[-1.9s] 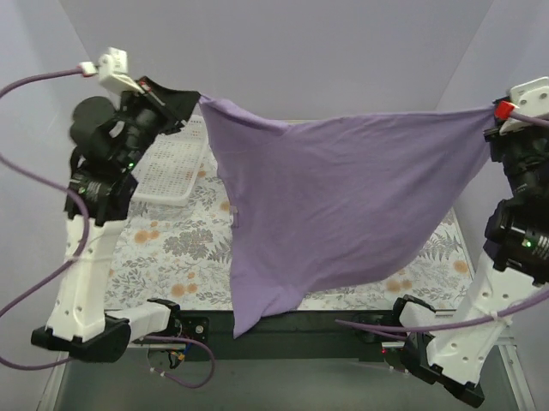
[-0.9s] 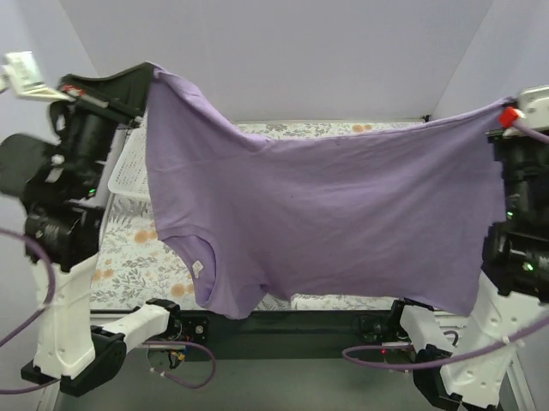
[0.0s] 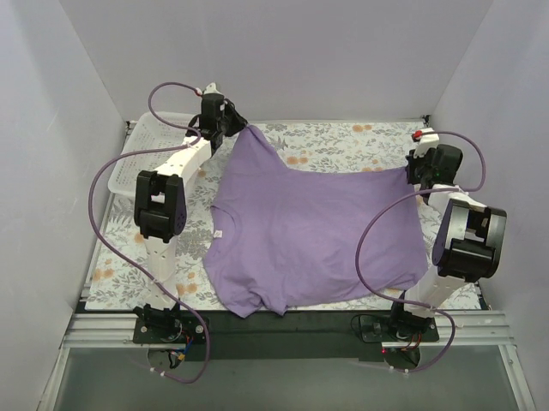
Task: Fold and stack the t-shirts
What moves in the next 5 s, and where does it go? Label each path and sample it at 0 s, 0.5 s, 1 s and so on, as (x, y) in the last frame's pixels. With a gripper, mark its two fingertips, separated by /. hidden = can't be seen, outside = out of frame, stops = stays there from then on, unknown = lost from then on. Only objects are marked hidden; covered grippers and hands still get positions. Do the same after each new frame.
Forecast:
purple t-shirt: (307, 229) (309, 214) (309, 217) (309, 222) (309, 225) stops
robot's left gripper: (247, 118)/(247, 118) (244, 115)/(244, 115) (239, 131)/(239, 131) (236, 140)/(236, 140) (235, 145)/(235, 145) (238, 159)/(238, 159) (239, 170)/(239, 170) (241, 180)/(241, 180) (243, 188)/(243, 188) (234, 199)/(243, 186) (256, 211)/(265, 200)
robot's right gripper: (409, 167)/(409, 167) (415, 159)/(415, 159) (420, 164)/(420, 164) (417, 166)/(417, 166) (416, 169)/(416, 169) (416, 171)/(416, 171) (414, 182)/(431, 183) (406, 190)/(431, 188) (392, 206)/(414, 202) stops

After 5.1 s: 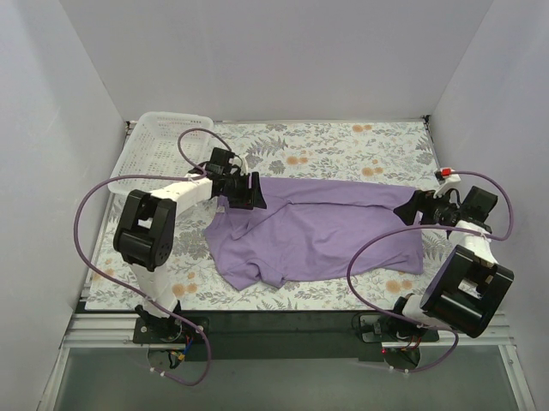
purple t-shirt: (311, 229) (311, 229) (311, 229) (311, 229) (311, 229) (311, 229) (312, 228) (316, 222) (323, 210) stops
robot's left gripper: (258, 212)/(268, 202) (261, 212)/(267, 207) (267, 212)/(267, 212) (277, 229)/(288, 221) (271, 205)/(285, 196) (245, 193)/(256, 179) (244, 190)/(255, 176) (243, 184)/(253, 170) (251, 171)/(260, 157) (230, 173)/(241, 153) (233, 250)/(236, 230)
robot's right gripper: (395, 208)/(416, 205) (396, 210)/(415, 207) (397, 210)/(417, 208) (398, 211)/(417, 209) (398, 213)/(416, 211) (408, 195)/(427, 198) (405, 189)/(416, 191) (409, 172)/(409, 172) (398, 139)/(415, 139) (362, 181)/(379, 162) (317, 278)/(307, 254)

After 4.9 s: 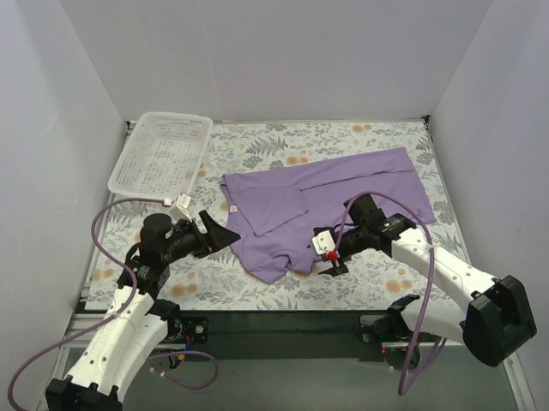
robot's left gripper: (232, 245)/(236, 225) (229, 256)/(232, 237) (220, 252)/(223, 234) (222, 252)/(225, 235) (233, 253)/(237, 236) (254, 243)/(261, 230) (258, 239)/(263, 230) (264, 237)/(266, 233) (268, 229)/(268, 229) (269, 235)/(269, 235) (269, 234)/(269, 234)
robot's right gripper: (317, 272)/(308, 247) (299, 288)/(290, 269) (278, 278)/(276, 274) (269, 219)/(270, 213) (295, 224)/(300, 204) (347, 230)/(358, 213) (356, 227)/(367, 212) (356, 227)/(368, 213) (372, 224)/(387, 213) (419, 220)/(435, 217) (416, 206)/(430, 206)

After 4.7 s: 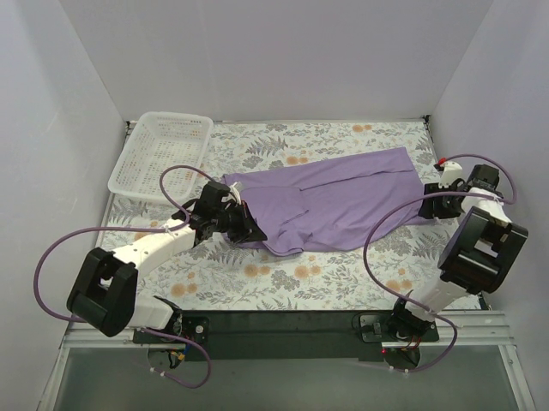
purple t-shirt: (329, 205) (329, 205) (329, 205) (328, 206) (328, 207) (326, 213) (324, 222) stops
robot's left gripper: (269, 235)/(269, 235) (268, 236)/(268, 236) (268, 237)/(268, 237) (267, 238)/(267, 238) (258, 233)/(258, 233) (248, 251)/(248, 251) (243, 263)/(243, 263) (243, 267)/(243, 267) stops
robot's right gripper: (419, 213)/(434, 211) (416, 201)/(429, 201) (415, 205)/(421, 205) (423, 200)/(423, 200) (443, 201)/(443, 201) (439, 210)/(439, 210) (430, 244)/(432, 243) (435, 264)/(448, 259) (426, 271)/(438, 265) (437, 266)/(438, 266) (440, 261)/(440, 261)

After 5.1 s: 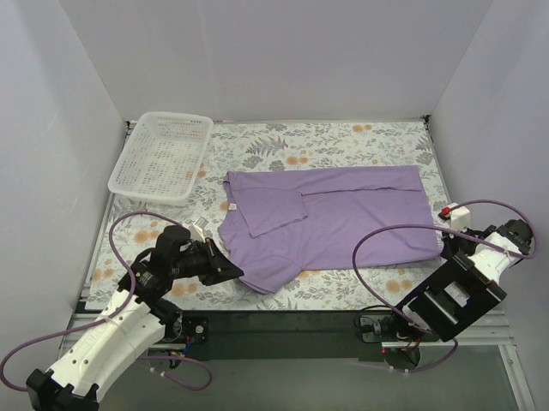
purple t-shirt: (323, 223) (326, 220) (328, 213) (328, 206) (328, 205) stops
robot's left gripper: (245, 268)/(245, 268) (249, 247)/(249, 247) (250, 213)/(250, 213) (246, 181)/(246, 181) (249, 173)/(249, 173) (251, 166)/(251, 166) (248, 163)/(248, 163) (245, 162)/(245, 162) (246, 163)/(246, 163) (250, 161)/(250, 161) (253, 157)/(253, 157)
robot's right gripper: (443, 254)/(443, 254) (442, 241)/(442, 241) (435, 223)/(435, 223) (425, 207)/(425, 207) (423, 200)/(423, 200) (423, 201)/(423, 201) (426, 202)/(426, 202) (428, 202)/(428, 202) (425, 202)/(430, 202) (413, 200)/(431, 198) (395, 213)/(411, 209)

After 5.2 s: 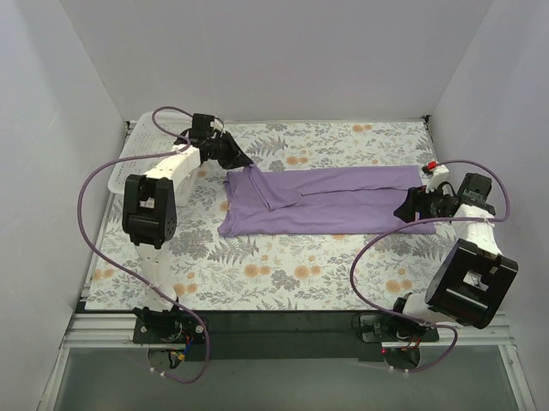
robot's left gripper: (253, 159)/(254, 158) (232, 143)/(242, 120) (210, 220)/(220, 198) (206, 223)/(216, 202) (200, 220)/(209, 200) (199, 219)/(208, 199) (199, 220)/(208, 200) (199, 220)/(208, 200) (202, 221)/(211, 201) (217, 229)/(224, 208) (227, 245)/(229, 222)
robot's right gripper: (394, 212)/(411, 207) (357, 224)/(366, 208) (309, 229)/(308, 207) (280, 216)/(279, 197) (272, 212)/(272, 196) (272, 207)/(273, 202) (272, 201)/(272, 201) (293, 179)/(294, 177) (303, 189)/(316, 164) (340, 257)/(345, 228) (346, 258)/(353, 230)

